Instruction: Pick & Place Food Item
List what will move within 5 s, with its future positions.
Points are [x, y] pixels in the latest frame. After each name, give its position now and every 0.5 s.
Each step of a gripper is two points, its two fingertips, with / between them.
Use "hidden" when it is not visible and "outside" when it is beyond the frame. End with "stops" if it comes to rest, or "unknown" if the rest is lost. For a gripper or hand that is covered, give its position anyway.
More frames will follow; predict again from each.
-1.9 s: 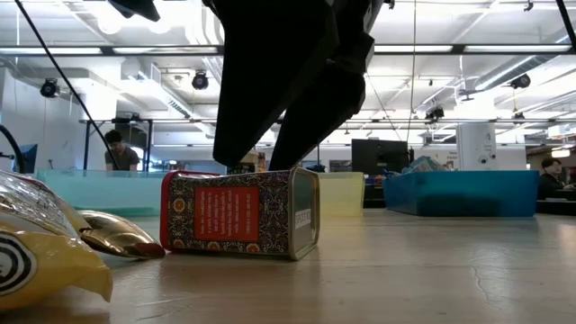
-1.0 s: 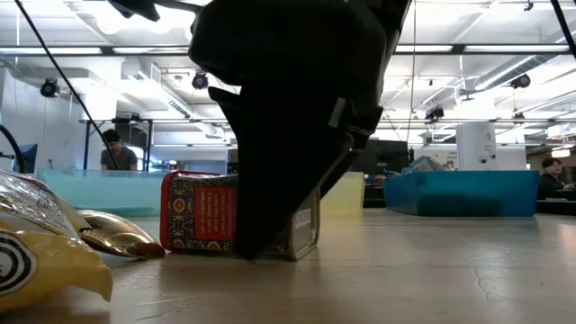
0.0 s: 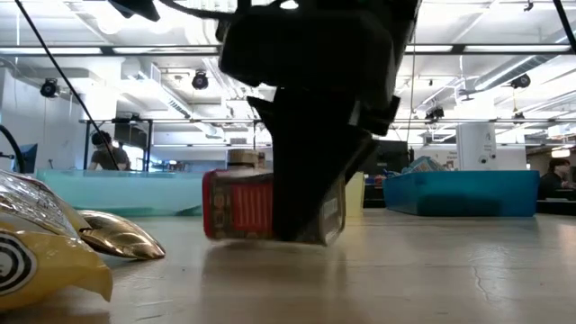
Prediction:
red patterned spice tin: [273, 206] [284, 133] [296, 60] [286, 35] [260, 33] [250, 32] [245, 31] [243, 18] [242, 4] [239, 1] hidden
robot's left gripper: [160, 21]/outside [175, 3]/outside [186, 10]/outside [189, 48]/outside [209, 47]/outside [219, 52]/outside [218, 64]/[232, 5] [215, 38]/outside [210, 38]/outside [214, 26]/outside outside
robot's right gripper: [286, 230]/[313, 212] [296, 120]/[320, 117] [307, 79]/[327, 73] [291, 61]/[314, 55] [254, 54]/[281, 51] [247, 58]/[274, 54] [237, 49]/[265, 48] [238, 16]/[267, 22] outside/[268, 9] outside outside

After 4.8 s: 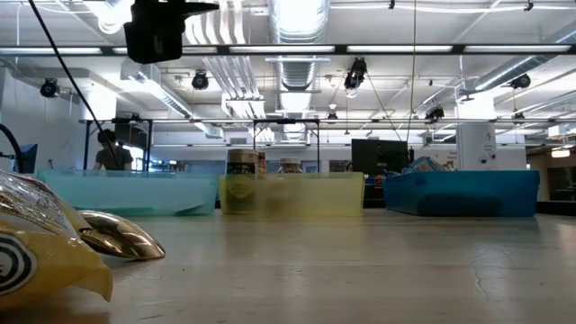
red patterned spice tin: hidden hidden [212, 7] [230, 32] [248, 58] [269, 82] [295, 104] [304, 133] [302, 162] [297, 177] [292, 183]
robot's left gripper: [217, 7]/outside outside [205, 33]/outside [205, 53]/[214, 22] [234, 64]/[244, 41] [260, 89]/[269, 75] [289, 106]/[298, 98] [299, 131]/[304, 132] [300, 157]/[301, 161] [299, 175]/[297, 180] [295, 178]/[291, 182]
robot's right gripper: outside outside outside [281, 35]/[304, 29] [330, 62]/[345, 54] [367, 60]/[379, 56] [371, 30]/[376, 49] [387, 57]/[387, 70] [389, 68]/[389, 79] [394, 77]/[393, 86] [395, 78]/[393, 86]

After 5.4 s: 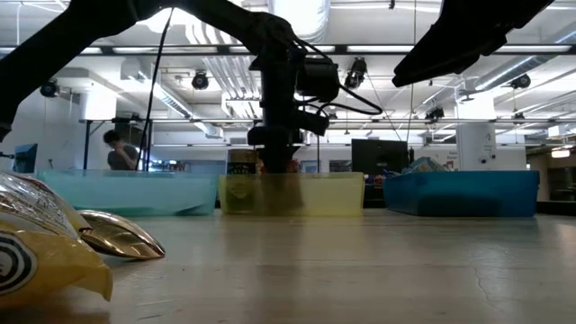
robot's left gripper: [284, 184]/[278, 187] [283, 184]/[278, 188] [285, 183]/[280, 189] [282, 164]/[276, 169] [267, 115]/[266, 107] [193, 81]/[174, 60] [75, 149]/[44, 149] outside outside outside outside

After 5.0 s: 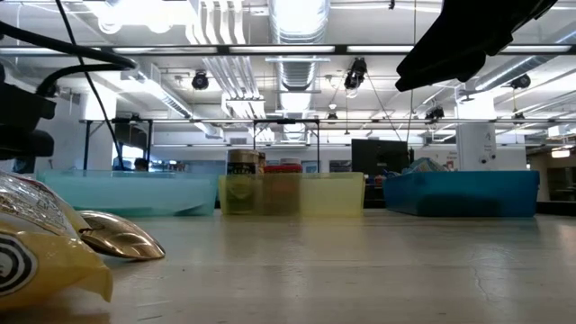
silver fork: hidden hidden hidden hidden hidden hidden [23, 209] [107, 122] [146, 111] [147, 147] [138, 184]
gold spoon: [86, 233] [90, 233] [98, 231] stops
robot's left gripper: outside outside outside outside outside outside outside [38, 129]/[30, 129] [123, 121]/[124, 121] [118, 149]/[120, 149] [110, 184]/[111, 185]

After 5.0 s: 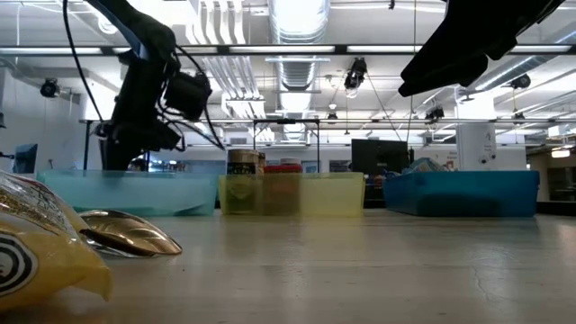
silver fork: [138, 184] [124, 203] [124, 205] hidden hidden hidden hidden hidden hidden hidden hidden
robot's left gripper: [110, 184]/[111, 185] [89, 198]/[89, 199] [90, 200]/[89, 201] [88, 205]/[88, 206] [85, 207]/[87, 207] [83, 206]/[87, 208] [91, 190]/[94, 195] [119, 165]/[119, 167] [128, 130]/[96, 131] [121, 165]/[72, 173] [99, 218]/[34, 235]

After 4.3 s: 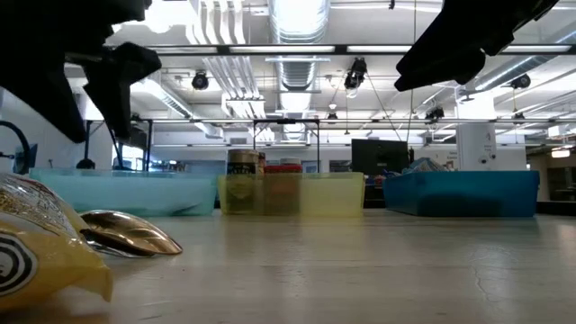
silver spoon: [81, 240] [81, 240] [81, 240] [81, 240] [83, 237] [89, 225] [109, 192] [120, 191] [136, 155] [149, 108] [141, 127]
robot's left gripper: [129, 135]/[86, 138] [102, 207]/[41, 222] [98, 220]/[41, 234] [71, 239]/[29, 247] [51, 246]/[37, 248] [38, 246]/[38, 246] [61, 196]/[60, 196] [78, 197]/[78, 197] [101, 168]/[101, 168] [136, 104]/[136, 104] [135, 128]/[135, 128]

